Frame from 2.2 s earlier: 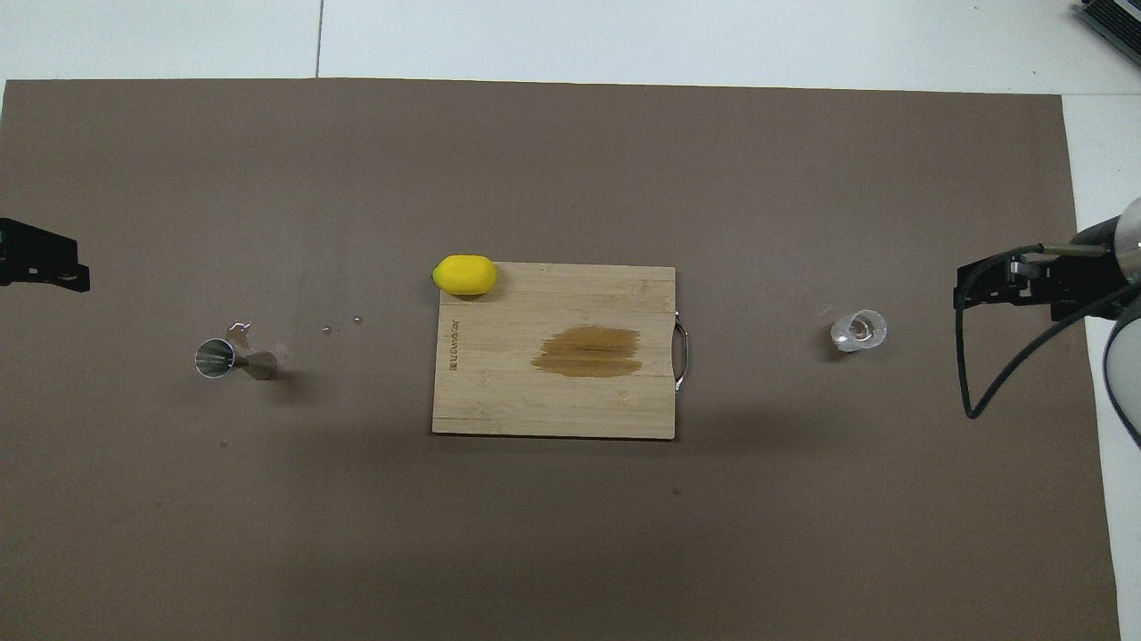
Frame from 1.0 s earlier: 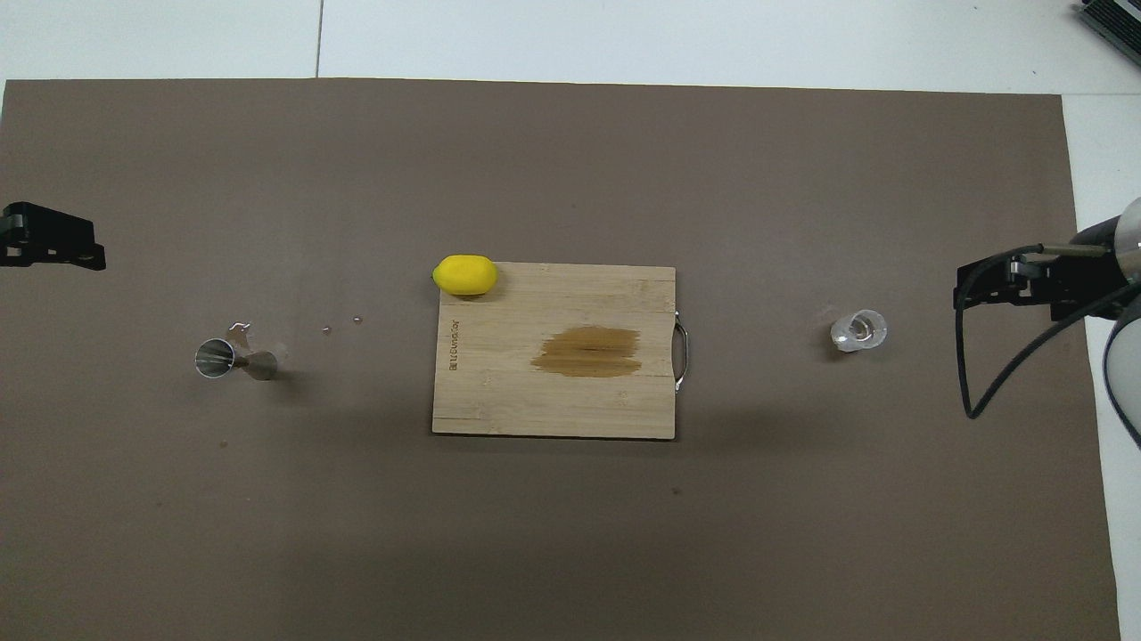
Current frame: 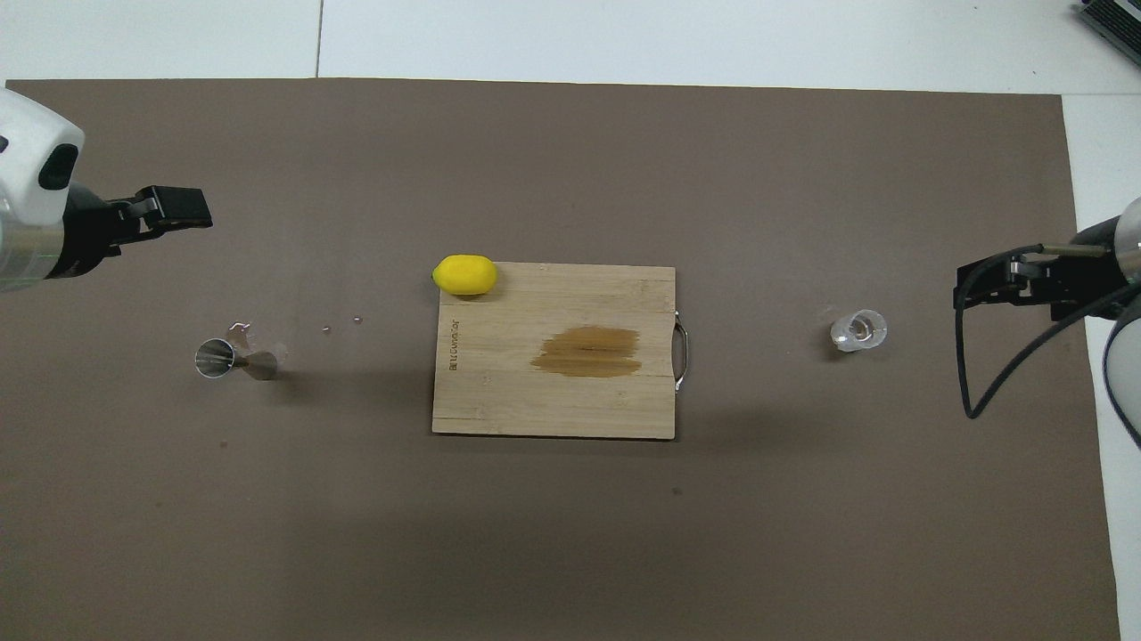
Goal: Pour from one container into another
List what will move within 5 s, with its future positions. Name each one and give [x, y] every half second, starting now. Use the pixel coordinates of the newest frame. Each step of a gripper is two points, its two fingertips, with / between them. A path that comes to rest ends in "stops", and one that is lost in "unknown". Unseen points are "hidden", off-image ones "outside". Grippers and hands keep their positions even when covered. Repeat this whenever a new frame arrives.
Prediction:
robot's left gripper: [200, 215]/[115, 242] [178, 206]/[95, 232] [215, 240]/[133, 261] [204, 273]/[119, 295] [210, 262]/[143, 298] [109, 275]/[64, 303] [130, 293]/[107, 295] [125, 338]/[108, 303] [147, 369]/[142, 311] [189, 407]/[182, 339] [210, 421]/[205, 352]

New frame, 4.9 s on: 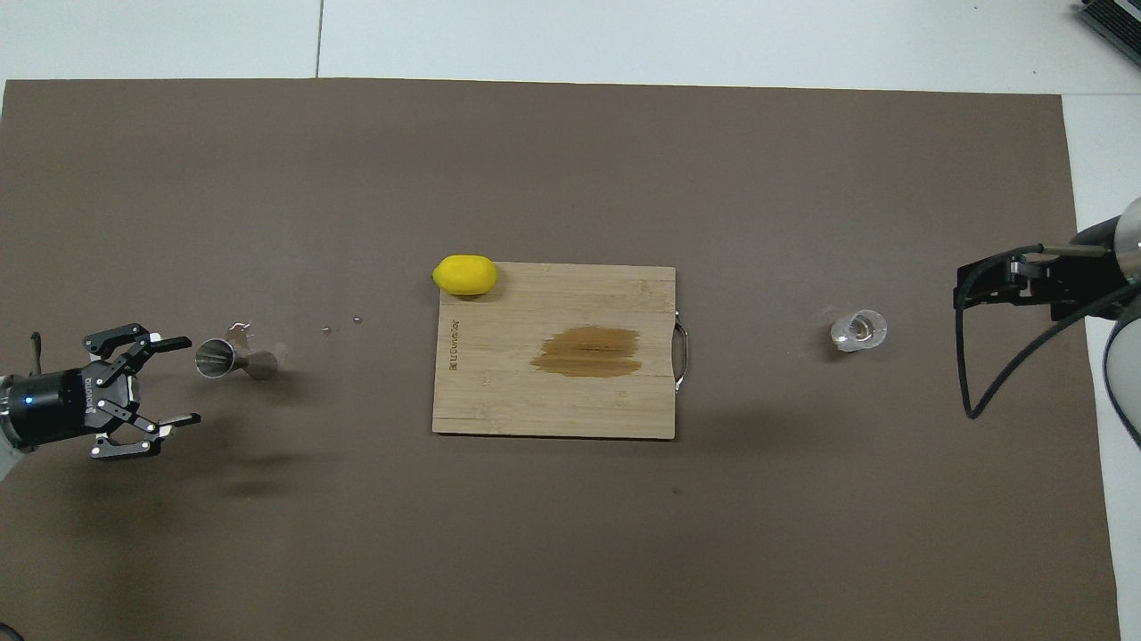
metal jigger: [232, 361] [232, 361] [232, 361] [232, 361] [232, 361] [232, 361] [231, 359] [233, 348] [269, 332] [370, 333] [469, 337]
robot's left gripper: [207, 420]/[201, 350] [210, 424]/[202, 354] [184, 412]/[168, 342] [194, 395]/[174, 330] [220, 386]/[199, 323] [228, 382]/[211, 326] [230, 368]/[219, 333] [232, 351]/[221, 315] [298, 345]/[292, 305] [374, 355]/[372, 314] [490, 352]/[485, 312]

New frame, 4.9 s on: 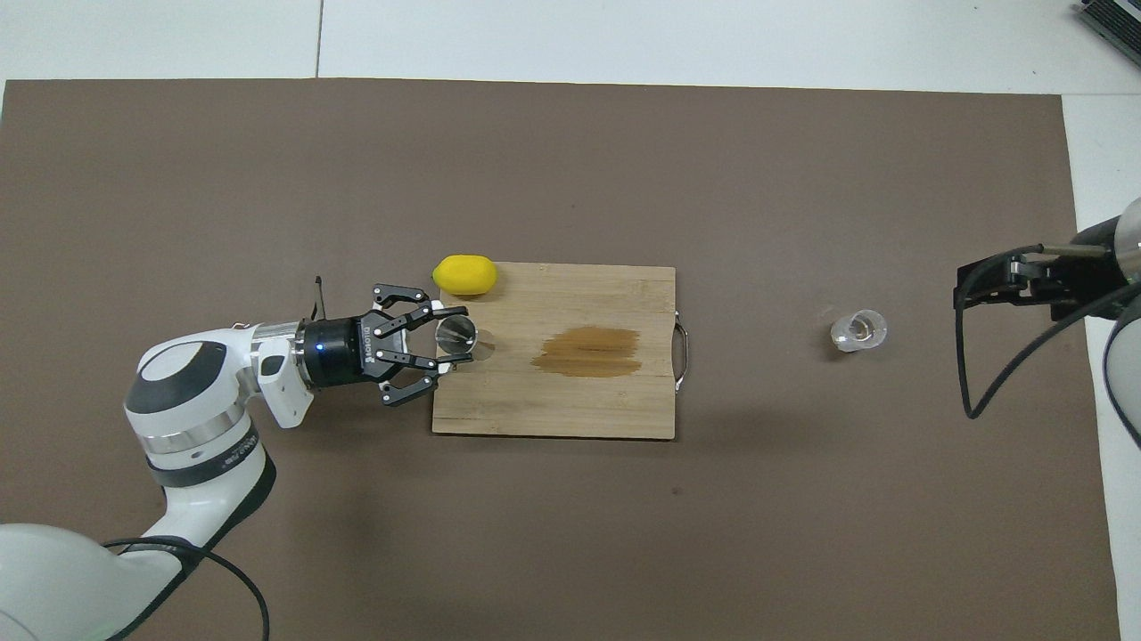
metal jigger: [460, 337] [541, 343] [596, 328] stops
robot's left gripper: [476, 351]/[471, 311] [583, 359]/[573, 320] [615, 336]/[599, 300] [615, 340]/[598, 301] [612, 357]/[585, 295] [595, 357]/[567, 292] [528, 351]/[505, 278] [420, 360]/[411, 285] [285, 391]/[294, 319] [135, 416]/[157, 342] outside/[19, 307]
robot's right gripper: [1053, 309]/[960, 299] [1053, 309]/[960, 299] [1053, 309]/[960, 299] [1053, 309]/[960, 299] [1053, 309]/[960, 299] [1053, 310]/[960, 299] [1033, 316]/[952, 290] [976, 329]/[934, 270] [921, 331]/[900, 268] [897, 345]/[885, 284] [859, 356]/[848, 297]

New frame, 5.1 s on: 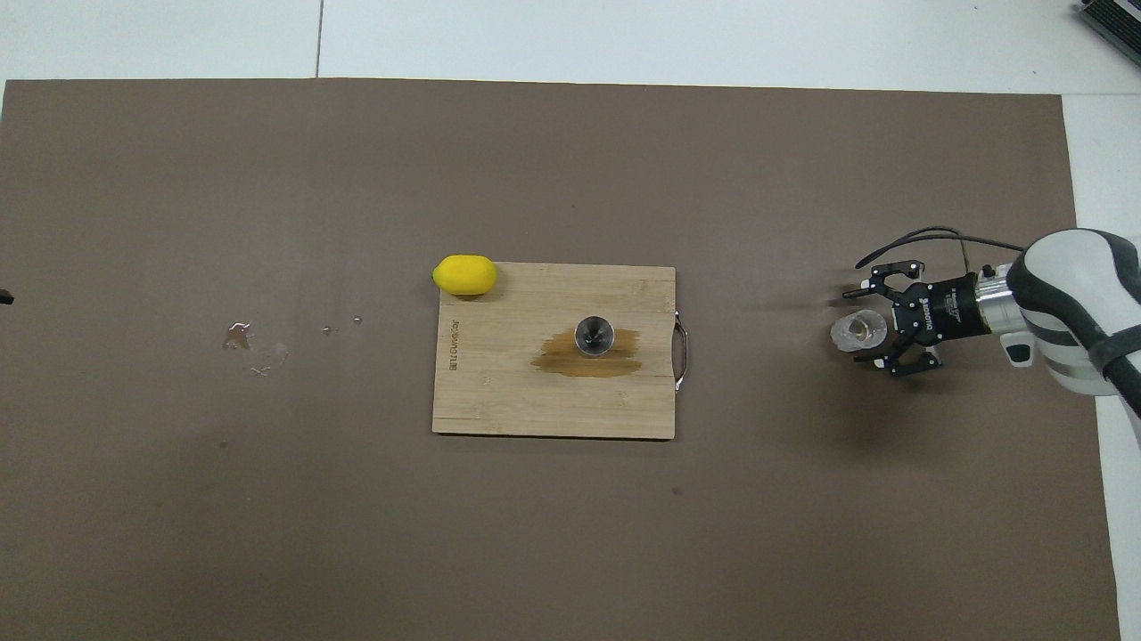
small clear glass: [859, 331] [859, 318] [790, 300] [700, 299] [648, 311] [625, 327] hidden hidden hidden hidden [667, 313]
robot's left gripper: outside/[4, 301] outside/[10, 280] [79, 368]/[69, 278] [113, 333]/[43, 292] [128, 306]/[39, 310] [141, 314]/[51, 320] [143, 313]/[52, 319] [143, 301]/[48, 305] [148, 298]/[48, 299] [138, 287]/[37, 290] [146, 283]/[46, 287]
robot's right gripper: [856, 356]/[845, 298] [845, 337]/[841, 305] [777, 322]/[774, 286] [686, 322]/[685, 284] [647, 335]/[645, 297] [641, 338]/[634, 301] [635, 344]/[622, 308] [636, 343]/[622, 308] [639, 340]/[624, 305] [644, 339]/[633, 303] [668, 336]/[661, 299]

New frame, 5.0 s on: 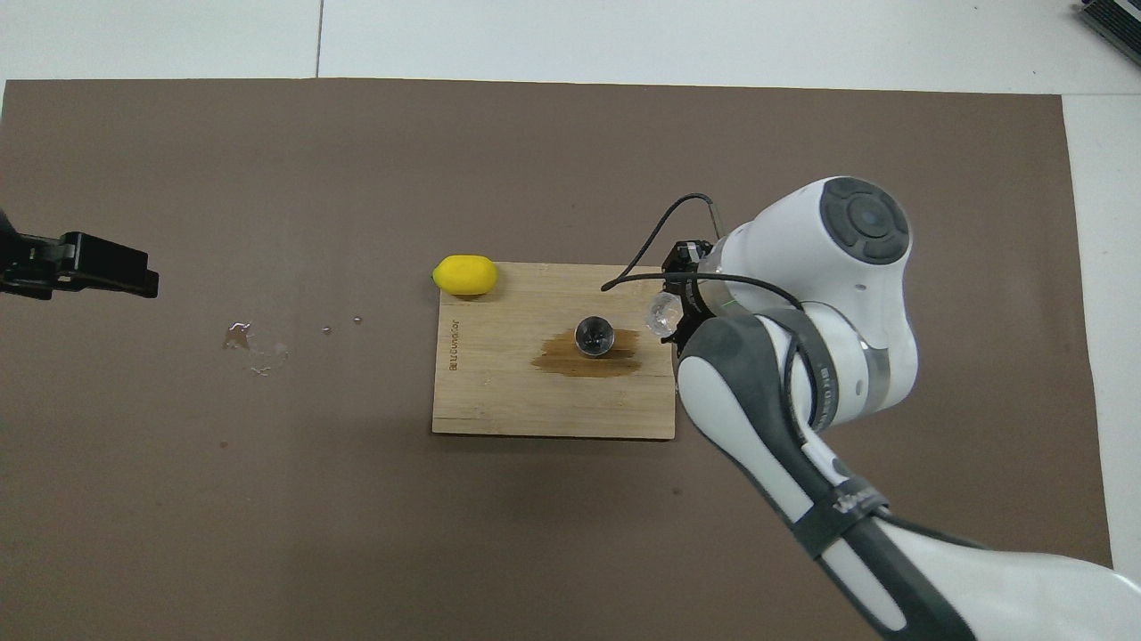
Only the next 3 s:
small clear glass: [667, 313] [785, 312] [830, 329] [838, 333] stops
robot's right gripper: [669, 336]/[663, 299] [773, 330]/[768, 296] [817, 346]/[811, 314] [841, 358]/[832, 306] [912, 360]/[878, 302] [964, 341]/[887, 317] [1033, 308]/[940, 284]

